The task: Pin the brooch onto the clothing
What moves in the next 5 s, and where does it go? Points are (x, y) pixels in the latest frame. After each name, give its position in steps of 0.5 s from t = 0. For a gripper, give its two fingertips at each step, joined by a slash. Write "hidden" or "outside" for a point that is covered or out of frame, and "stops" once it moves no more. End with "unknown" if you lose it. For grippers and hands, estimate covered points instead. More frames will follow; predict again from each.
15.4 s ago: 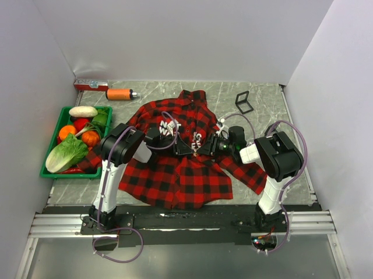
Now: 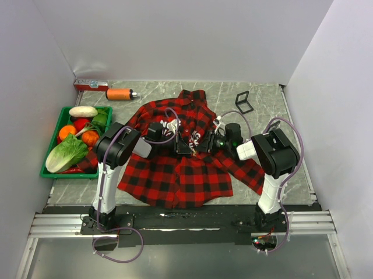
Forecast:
robot's right gripper: (195, 149)/(197, 149) (195, 149)/(197, 149) (195, 149)/(197, 149) (195, 149)/(197, 149) (194, 149)/(196, 149) (194, 149)/(198, 150) (199, 151)/(202, 152) stops

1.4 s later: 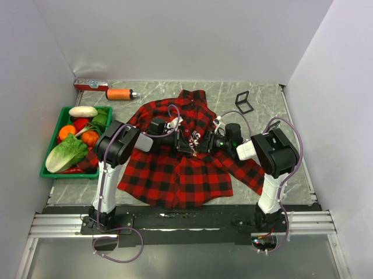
robot's right gripper: (195, 149)/(197, 149) (194, 149)/(197, 149) (193, 149)/(197, 149) (197, 150)/(202, 151) (201, 153)/(202, 153) stops

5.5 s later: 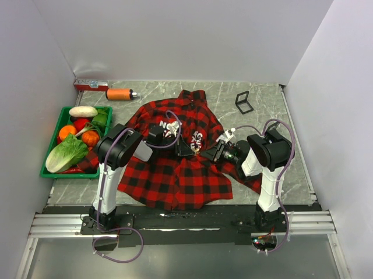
robot's left gripper: (194, 153)/(194, 153) (194, 154)/(194, 154) (194, 154)/(194, 154) (194, 154)/(194, 154) (194, 154)/(194, 154) (193, 154)/(193, 154) (193, 156)/(193, 156) (194, 159)/(194, 159) (194, 161)/(195, 160) (195, 162)/(195, 162) (196, 165)/(197, 165)

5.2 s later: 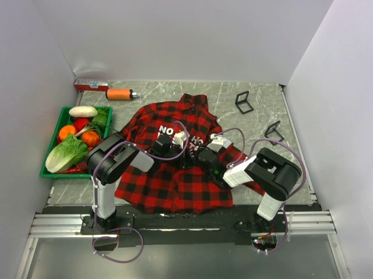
robot's right gripper: (194, 153)/(200, 153) (201, 154)/(211, 155) (202, 161)/(211, 160) (202, 160)/(208, 159) (201, 158)/(205, 158) stops

